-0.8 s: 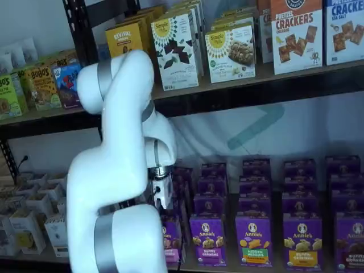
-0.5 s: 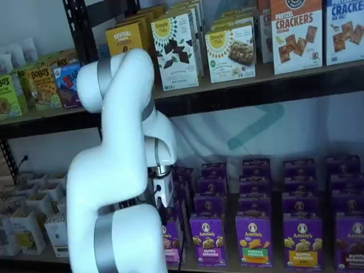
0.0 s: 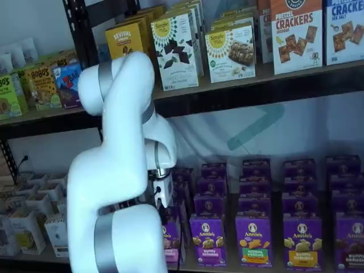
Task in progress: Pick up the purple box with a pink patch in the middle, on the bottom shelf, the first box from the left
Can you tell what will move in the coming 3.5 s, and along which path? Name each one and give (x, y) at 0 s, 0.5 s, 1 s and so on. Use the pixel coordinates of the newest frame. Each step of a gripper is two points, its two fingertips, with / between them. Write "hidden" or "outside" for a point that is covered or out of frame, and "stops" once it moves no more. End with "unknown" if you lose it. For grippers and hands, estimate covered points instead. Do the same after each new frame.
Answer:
gripper: (164, 222)/(170, 205) (166, 224)/(172, 207) (168, 226)/(174, 209) (169, 230)/(175, 214) (169, 233)/(174, 217) (168, 236)/(174, 220) (169, 235)/(174, 223) (170, 235)/(174, 224)

